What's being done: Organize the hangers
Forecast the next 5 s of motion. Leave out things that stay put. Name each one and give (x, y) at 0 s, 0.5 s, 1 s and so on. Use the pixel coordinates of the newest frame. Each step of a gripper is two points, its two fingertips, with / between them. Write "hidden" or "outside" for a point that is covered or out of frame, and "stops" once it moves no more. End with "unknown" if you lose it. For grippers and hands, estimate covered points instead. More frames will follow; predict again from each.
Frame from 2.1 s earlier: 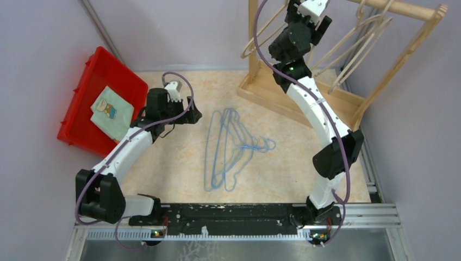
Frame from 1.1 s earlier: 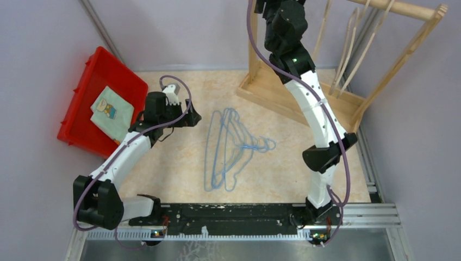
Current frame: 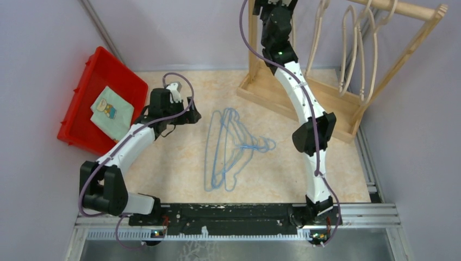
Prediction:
wooden hanger: (373, 52) (375, 52) (376, 52) (376, 51) (381, 52) (395, 57) (410, 62) (409, 62) (397, 59) (392, 56) (391, 55)
wooden hanger: (359, 48) (359, 48) (360, 48) (365, 47) (371, 48) (392, 56) (406, 61) (405, 60) (393, 57) (389, 55) (388, 53)
wooden hanger: (349, 45) (349, 45) (350, 45) (357, 44) (368, 46) (389, 54) (402, 59) (400, 59) (390, 56) (386, 53) (385, 52)
wooden hanger: (317, 35) (322, 36) (331, 38) (351, 42) (364, 44) (386, 53) (397, 58) (396, 57) (387, 55) (383, 52) (382, 50)
wooden hanger: (294, 31) (312, 34) (325, 37) (345, 41) (361, 43) (382, 51) (392, 56) (390, 55) (383, 53) (380, 51) (379, 49)
robot's left gripper: (182, 117)/(200, 116) (182, 116)/(199, 115) (181, 117)/(199, 115) (182, 121)/(199, 118) (182, 121)/(199, 120) (182, 125)/(199, 123) (182, 127)/(199, 126) (183, 128)/(200, 128) (216, 148)/(230, 154) (223, 146)/(236, 151) (219, 146)/(234, 152)
robot's right gripper: outside outside (302, 2)/(320, 10) (324, 8)/(342, 18) (354, 16)/(372, 29) (372, 23)/(389, 38) (370, 28)/(390, 43) (309, 44)/(332, 48) (287, 70)/(308, 71) (292, 73)/(314, 74) (288, 79)/(308, 79)

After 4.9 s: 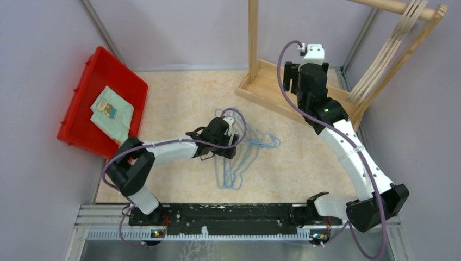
blue wire hanger: (233, 146) (233, 146) (233, 146) (233, 146) (233, 147) (231, 148) (238, 130) (254, 68) (274, 50) (301, 45) (309, 37)
robot's left gripper: (220, 148)/(235, 153) (205, 146)/(222, 149) (193, 153)/(210, 154) (188, 156)/(205, 156) (188, 157)/(205, 158) (187, 156)/(206, 157) (192, 150)/(210, 151) (194, 147)/(212, 147) stops
robot's right gripper: (290, 76)/(311, 77) (263, 125)/(274, 125) (239, 142)/(249, 141) (233, 149)/(242, 149) (234, 151)/(242, 152) (239, 150)/(239, 150) (244, 125)/(244, 125) (256, 69)/(257, 69) (278, 54)/(279, 54) (304, 49)/(305, 49) (315, 26)/(316, 26)

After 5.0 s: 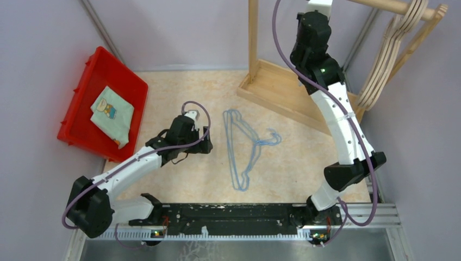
blue wire hanger: (310, 36) hidden hidden (338, 42) (333, 43) (340, 42) (339, 40) (334, 38) (332, 39) stops
blue wire hanger: (244, 147) (244, 147) (244, 147) (244, 147) (244, 147) (244, 147) (244, 147) (244, 147) (242, 145) (239, 133) (238, 99)
robot's right gripper: (317, 24)/(318, 24) (333, 29)/(333, 29) (329, 39)/(347, 45) (320, 47)/(347, 53) (269, 78)/(292, 77) (253, 144)/(262, 143) (246, 147)/(254, 147) (249, 151)/(254, 151) (253, 143)/(253, 143) (248, 128)/(248, 128) (247, 95)/(248, 95)

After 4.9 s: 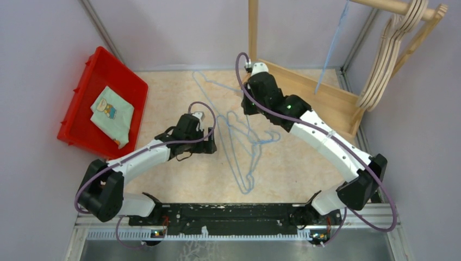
blue wire hanger: (333, 42) (335, 42) (339, 43) (341, 43) (343, 43) (343, 43) (335, 41) (332, 39) (333, 40) (335, 42) (337, 43)
blue wire hanger: (233, 105) (268, 61) (296, 51) (313, 40) (318, 36) (322, 37) (316, 36) (318, 37) stops
blue wire hanger: (243, 149) (243, 149) (243, 149) (243, 149) (243, 149) (243, 149) (243, 149) (243, 149) (242, 150) (240, 151) (246, 136)
robot's right gripper: (243, 103)/(244, 103) (283, 64)/(284, 64) (308, 53)/(308, 53) (317, 33)/(318, 33) (323, 27)/(323, 27) (307, 39)/(325, 39) (256, 67)/(282, 59) (249, 138)/(265, 132) (247, 157)/(257, 154) (250, 152)/(251, 152) (248, 144)/(249, 144)

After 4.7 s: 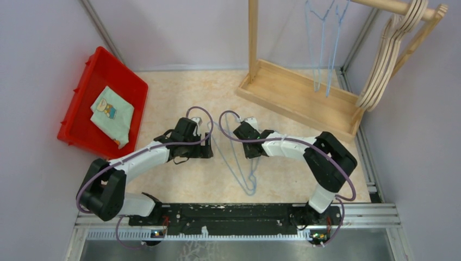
blue wire hanger: (318, 40) (319, 40) (320, 40) (326, 40) (324, 39) (317, 39) (317, 38) (321, 38) (326, 39) stops
blue wire hanger: (241, 151) (249, 129) (257, 106) (280, 72) (291, 49) (294, 34) (296, 34) (302, 35) (308, 37) (312, 37) (312, 37)
robot's left gripper: (195, 154)/(212, 155) (198, 153)/(215, 153) (200, 146)/(217, 146) (198, 146)/(216, 146) (197, 146)/(215, 147) (194, 147)/(212, 147) (192, 146)/(210, 145) (194, 143)/(211, 143) (194, 146)/(211, 145) stops
robot's right gripper: (252, 153)/(252, 153) (245, 138)/(246, 138) (260, 107)/(260, 107) (293, 69)/(293, 68) (305, 37)/(305, 37) (304, 16)/(305, 16) (309, 20)/(310, 20) (294, 36)/(313, 34) (287, 46)/(316, 42) (265, 85)/(291, 77) (264, 133)/(283, 126)

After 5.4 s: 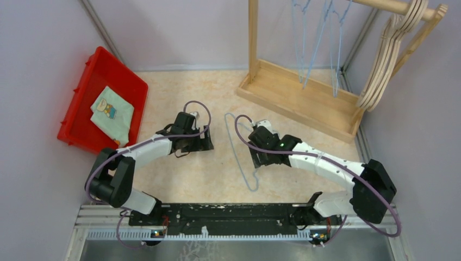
blue wire hanger: (338, 43) (334, 43) (331, 42) stops
blue wire hanger: (249, 147) (248, 146) (246, 145) (241, 146) (239, 142) (243, 127) (256, 97) (267, 64) (268, 46) (267, 37) hidden
robot's left gripper: (195, 149)/(213, 147) (195, 150)/(212, 148) (195, 150)/(212, 148) (195, 150)/(212, 148) (197, 148)/(214, 146) (196, 131)/(213, 130) (191, 133)/(208, 132) (189, 135)/(206, 134) (187, 136)/(205, 136) stops
robot's right gripper: (257, 161)/(272, 156) (256, 156)/(264, 155) (257, 154)/(260, 154) (255, 153)/(255, 153) (243, 136)/(244, 136) (243, 121)/(244, 121) (258, 88)/(258, 88) (268, 57)/(268, 57) (266, 33)/(266, 33) (263, 12)/(263, 12) outside/(279, 0)

